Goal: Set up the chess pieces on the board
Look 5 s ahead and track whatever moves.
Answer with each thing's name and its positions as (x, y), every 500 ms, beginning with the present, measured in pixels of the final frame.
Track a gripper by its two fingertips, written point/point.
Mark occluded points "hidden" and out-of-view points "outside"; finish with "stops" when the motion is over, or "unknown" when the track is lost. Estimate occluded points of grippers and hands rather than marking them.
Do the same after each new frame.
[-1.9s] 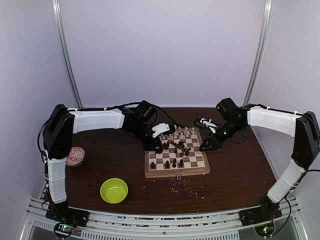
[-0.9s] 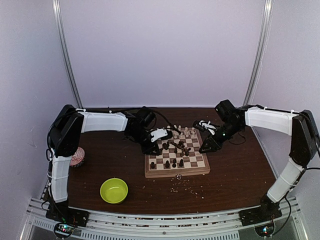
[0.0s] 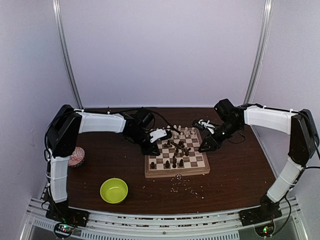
dark knight: (167, 146) (167, 146) (167, 146) (167, 146) (167, 147) (167, 144) (174, 133) (178, 127) (183, 131) (200, 148) (197, 155)
left gripper: (158, 155)/(160, 154) (166, 143)/(169, 140) (167, 148)/(171, 145) (166, 149)/(169, 146) (165, 150)/(167, 148) (165, 147)/(167, 145) (172, 136)/(173, 134) (176, 129)/(177, 127) (173, 133)/(174, 130) (162, 141)/(165, 138) (158, 138)/(161, 135)
right gripper: (198, 151)/(201, 152) (197, 147)/(199, 149) (197, 148)/(199, 150) (197, 148)/(199, 150) (197, 147)/(199, 149) (194, 140)/(196, 143) (185, 129)/(187, 133) (179, 123)/(181, 127) (183, 130)/(185, 132) (199, 147)/(201, 149) (196, 154)/(198, 156)

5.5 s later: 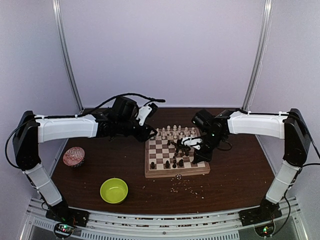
dark pawn: (169, 143) (169, 143) (169, 143) (169, 143) (165, 145) (160, 150) (155, 154) (153, 158) stops
left gripper: (154, 136)/(158, 132) (154, 136)/(158, 132) (162, 136)/(165, 132) (166, 141)/(170, 138) (165, 146)/(168, 143) (160, 150)/(163, 148) (154, 155)/(157, 153) (152, 159)/(156, 157) (152, 160)/(156, 158) (157, 152)/(161, 150) (169, 150)/(173, 147)
right gripper: (193, 161)/(195, 163) (193, 163)/(195, 165) (194, 159)/(197, 163) (199, 156)/(202, 159) stops

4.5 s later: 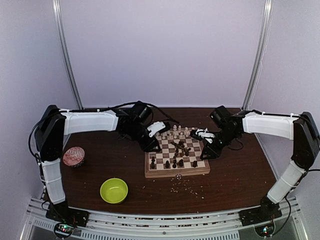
dark pawn: (177, 151) (177, 151) (177, 151) (177, 151) (177, 152) (177, 152) (175, 152) (163, 154) (152, 155) stops
dark pawn: (175, 155) (175, 155) (175, 155) (174, 155) (174, 154) (174, 154) (174, 153) (172, 157) (170, 162) stops
left gripper: (157, 151)/(161, 149) (170, 149)/(174, 147) (177, 149)/(181, 146) (177, 150)/(181, 148) (178, 151)/(182, 149) (177, 152)/(181, 149) (176, 150)/(179, 148) (166, 151)/(170, 149) (156, 154)/(160, 152) (153, 154)/(157, 152) (150, 154)/(154, 152)

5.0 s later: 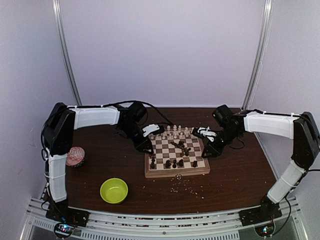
dark pawn: (152, 155) (152, 155) (152, 155) (153, 155) (153, 155) (155, 150) (167, 134) (173, 127) (178, 130) (190, 138) (203, 158)
left gripper: (150, 154)/(154, 152) (150, 156)/(153, 154) (151, 157)/(155, 154) (152, 157)/(155, 155) (151, 157)/(153, 155) (154, 152)/(156, 150) (165, 136)/(166, 134) (171, 128)/(172, 126) (170, 131)/(171, 129) (167, 137)/(170, 133) (163, 138)/(167, 135)
right gripper: (202, 156)/(204, 158) (202, 156)/(204, 158) (202, 157)/(204, 158) (202, 157)/(204, 159) (199, 153)/(202, 155) (192, 139)/(194, 141) (182, 127)/(183, 130) (174, 122)/(176, 125) (178, 128)/(179, 130) (190, 136)/(192, 138) (202, 156)/(204, 158)

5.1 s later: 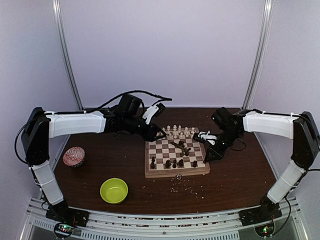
dark pawn: (174, 143) (174, 143) (174, 143) (174, 143) (174, 143) (174, 144) (175, 145) (174, 147) (173, 148) (173, 147) (177, 134)
dark pawn: (178, 147) (178, 147) (178, 147) (178, 147) (178, 147) (178, 147) (179, 147) (179, 148) (178, 148) (178, 145) (182, 132)
left gripper: (163, 137)/(166, 134) (163, 137)/(166, 134) (163, 137)/(166, 134) (164, 140)/(167, 137) (170, 146)/(173, 142) (175, 148)/(177, 144) (176, 148)/(179, 145) (173, 150)/(175, 147) (171, 151)/(173, 148) (170, 149)/(171, 147) (174, 137)/(175, 135)
right gripper: (204, 160)/(206, 162) (201, 158)/(203, 160) (200, 158)/(202, 160) (198, 158)/(202, 160) (198, 149)/(202, 151) (200, 149)/(203, 151) (201, 151)/(204, 153) (200, 149)/(203, 151) (197, 145)/(200, 147) (193, 141)/(196, 143) (184, 135)/(186, 139)

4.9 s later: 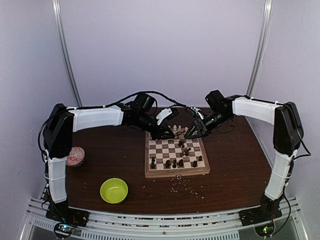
dark pawn: (177, 134) (177, 134) (178, 134) (176, 136) (169, 145) (163, 145) (162, 145) (163, 144) (167, 139) hidden hidden
dark pawn: (182, 132) (182, 131) (182, 132) (185, 134) (194, 143) (192, 156) (194, 158) stops
left gripper: (174, 137)/(174, 135) (174, 137)/(175, 135) (174, 138)/(175, 135) (173, 140)/(174, 137) (166, 148)/(167, 146) (160, 149)/(161, 146) (159, 149)/(161, 146) (160, 148)/(162, 146) (165, 142)/(166, 140) stops
right gripper: (184, 136)/(186, 139) (181, 132)/(184, 136) (181, 131)/(183, 134) (184, 133)/(185, 134) (192, 142)/(195, 144) (190, 156)/(193, 158) (192, 158)/(195, 160) (190, 157)/(194, 159) (186, 150)/(190, 152) (179, 144)/(183, 147) (176, 145)/(181, 148)

